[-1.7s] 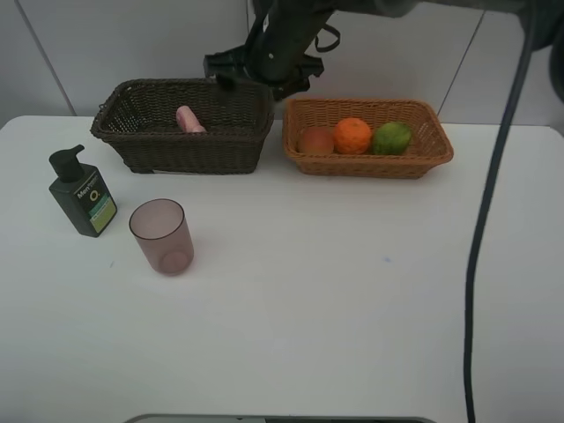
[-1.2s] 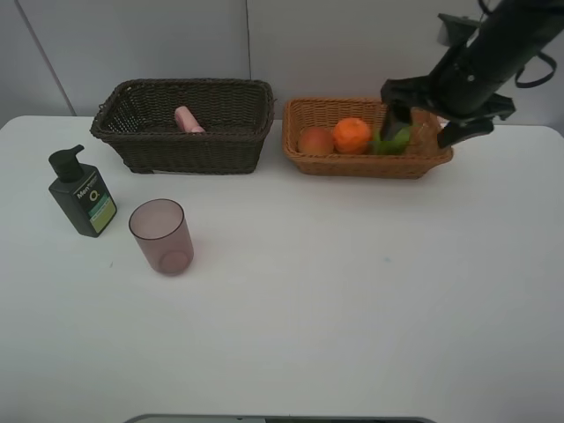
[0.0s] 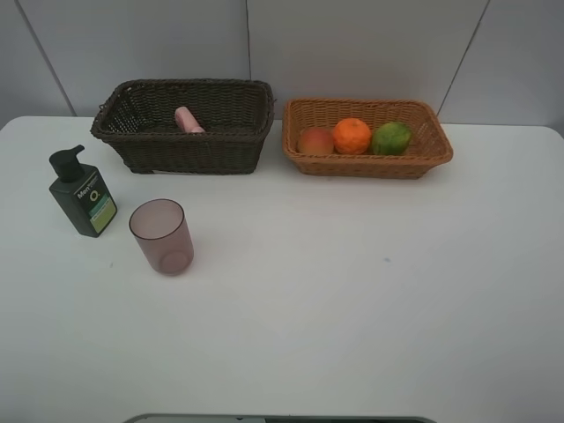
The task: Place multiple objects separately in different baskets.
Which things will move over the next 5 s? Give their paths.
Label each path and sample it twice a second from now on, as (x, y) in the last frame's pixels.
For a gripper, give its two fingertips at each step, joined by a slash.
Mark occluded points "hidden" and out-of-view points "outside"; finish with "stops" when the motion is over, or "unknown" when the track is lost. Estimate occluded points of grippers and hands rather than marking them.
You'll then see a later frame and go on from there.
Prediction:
left gripper: outside outside outside outside outside outside outside outside (49, 156)/(4, 151) (89, 158)/(27, 151) (108, 194)/(59, 188)

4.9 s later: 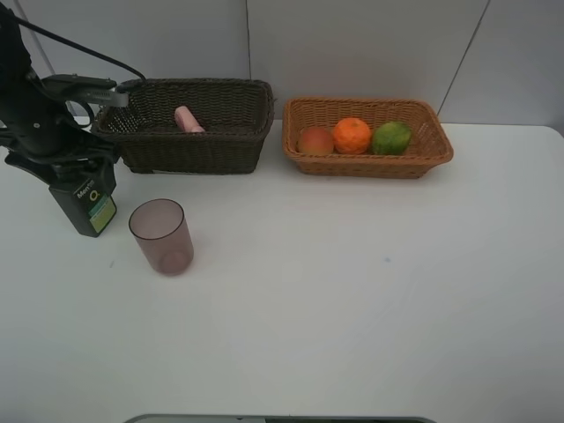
dark green pump bottle: (84, 195) (84, 195) (84, 194) (79, 168) (86, 99) (142, 77) (201, 80) (227, 106) stops
left gripper: (109, 194)/(58, 188) (102, 193)/(66, 187) (96, 192)/(71, 185) (92, 164)/(67, 157) (101, 92)/(73, 88) (155, 72)/(129, 68) (211, 79)/(189, 75) (233, 110)/(213, 104) (239, 108)/(204, 101) (232, 93)/(190, 94) (208, 158)/(159, 150)

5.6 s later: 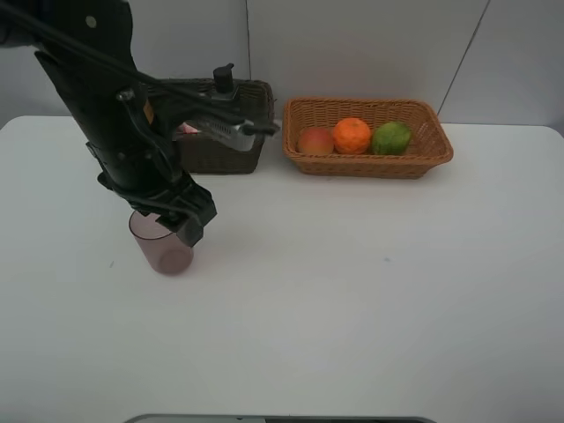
translucent pink cup: (162, 236) (162, 236) (162, 236) (163, 237) (163, 237) (163, 237) (167, 197) (138, 97) (135, 78) (156, 113) (158, 120)
left gripper: (190, 246)/(146, 219) (197, 236)/(155, 212) (187, 256)/(162, 240) (186, 258)/(166, 245) (186, 261)/(170, 251) (184, 261)/(172, 253) (197, 217)/(183, 210) (171, 105)/(157, 101) (162, 83)/(148, 81) (176, 115)/(162, 112) (177, 125)/(159, 122)

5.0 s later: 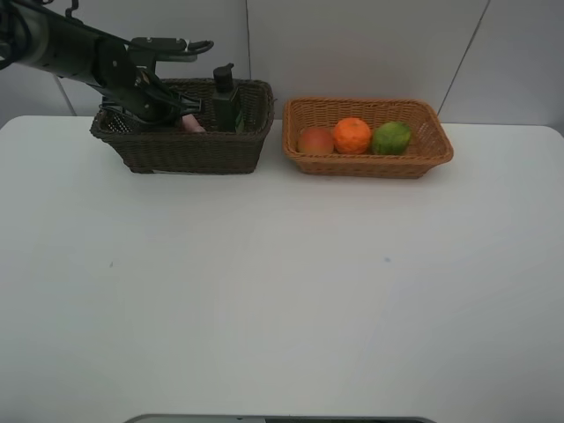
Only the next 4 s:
left gripper: (177, 125)/(159, 122) (170, 92)/(130, 89) outside outside outside outside outside outside outside

